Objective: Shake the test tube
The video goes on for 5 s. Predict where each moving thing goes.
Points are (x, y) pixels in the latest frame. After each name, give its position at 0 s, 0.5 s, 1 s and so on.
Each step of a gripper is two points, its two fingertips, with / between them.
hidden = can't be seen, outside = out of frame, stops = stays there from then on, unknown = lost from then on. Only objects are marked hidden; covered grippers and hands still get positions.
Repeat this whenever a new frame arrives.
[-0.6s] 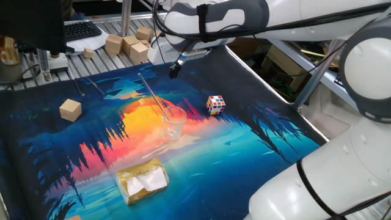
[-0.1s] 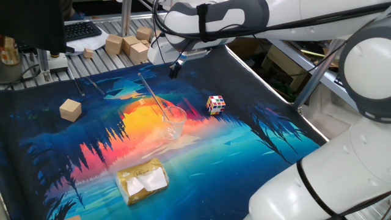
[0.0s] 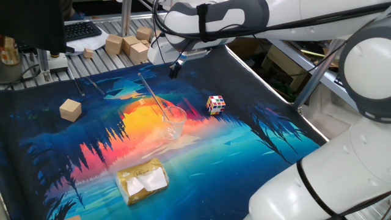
robot gripper: (171, 77)/(175, 78) (169, 76)/(176, 76) (166, 76)/(177, 75) (164, 75)/(178, 73) (161, 74)/(179, 72) (159, 74)/(180, 71) (156, 73)/(181, 69) (154, 72)/(182, 68) (147, 68)/(177, 67) (129, 66)/(161, 65) (124, 66)/(157, 65)

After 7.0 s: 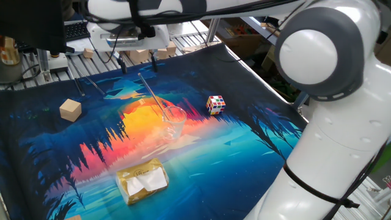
robot gripper: (125, 73)/(156, 71) (128, 74)/(153, 72) (130, 74)/(150, 73) (133, 74)/(147, 73) (136, 74)/(145, 74) (139, 75)/(143, 74) stops

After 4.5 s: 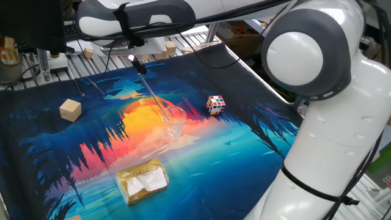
robot gripper: (141, 75)/(145, 73) (141, 75)/(145, 73) (141, 75)/(145, 73) (141, 75)/(145, 73) (141, 75)/(145, 73) (141, 75)/(145, 73) (138, 75)/(147, 73) (134, 75)/(152, 74) (130, 75)/(156, 74) (129, 76)/(157, 75) (128, 79)/(157, 78)

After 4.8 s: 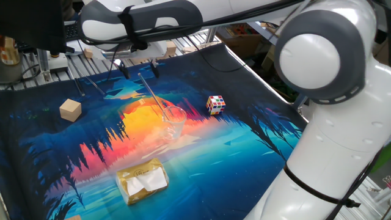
long thin glass rod: (157, 103) (157, 103) (157, 103) (157, 103) (157, 103) (157, 103) (157, 102) (156, 95) (158, 84) (163, 75) (167, 67)
robot gripper: (128, 79)/(158, 78) (128, 79)/(157, 78) (128, 79)/(157, 78) (128, 79)/(157, 78) (133, 79)/(152, 78) (137, 79)/(147, 78) (139, 78)/(145, 78) (140, 72)/(146, 71) (145, 60)/(151, 59) (153, 46)/(159, 45) (161, 38)/(168, 37)

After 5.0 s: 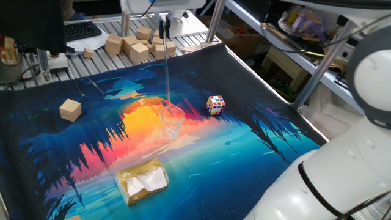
long thin glass rod: (167, 67) (169, 64) (171, 61) (173, 59) (167, 65) (167, 65) (173, 59) (166, 64) stops
robot gripper: (161, 38)/(168, 37) (164, 36)/(170, 35) (166, 34)/(173, 33) (169, 32)/(175, 31) (166, 32)/(173, 32) (166, 31)/(173, 32) (169, 29)/(175, 29) (166, 30)/(172, 30) stops

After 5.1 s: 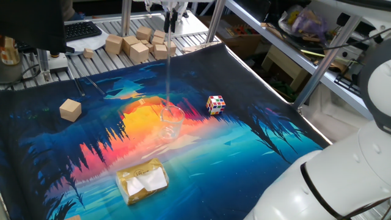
long thin glass rod: (169, 63) (180, 62) (169, 65) (161, 71) (163, 64) (178, 55) (178, 55) (164, 60) (160, 63) (166, 63) (170, 66)
robot gripper: (167, 32)/(173, 32) (175, 32)/(181, 31) (164, 35)/(171, 35) (155, 36)/(162, 36) (157, 32)/(164, 31) (174, 24)/(181, 23) (175, 23)/(182, 22) (161, 27)/(167, 27) (158, 30)/(165, 29) (165, 31)/(172, 31) (169, 35)/(176, 35)

